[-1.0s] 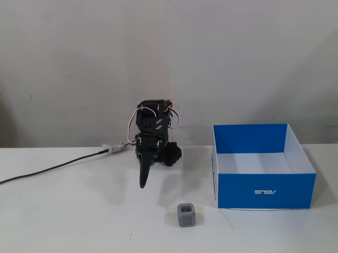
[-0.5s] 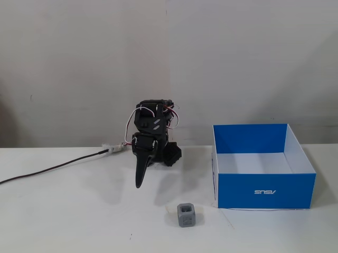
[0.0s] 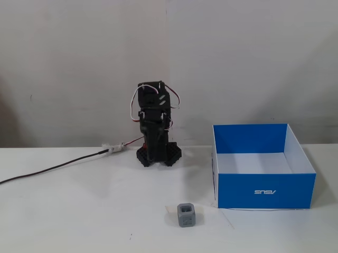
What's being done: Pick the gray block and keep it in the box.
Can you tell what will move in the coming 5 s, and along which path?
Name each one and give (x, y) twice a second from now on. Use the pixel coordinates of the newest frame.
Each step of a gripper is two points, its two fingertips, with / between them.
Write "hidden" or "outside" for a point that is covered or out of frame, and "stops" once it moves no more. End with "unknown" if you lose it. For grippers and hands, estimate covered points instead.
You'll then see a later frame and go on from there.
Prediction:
gray hollow block: (186, 215) (186, 215) (186, 215) (185, 215) (199, 184) (223, 130) (252, 119) (288, 174) stops
gripper: (158, 163)/(158, 163) (175, 176)/(175, 182) (185, 197)/(188, 211) (190, 211)/(192, 218) (182, 185)/(182, 189) (227, 131)/(232, 128) (250, 119)/(258, 114) (225, 146)/(232, 140) (165, 165)/(165, 165) (145, 190)/(145, 190) unknown

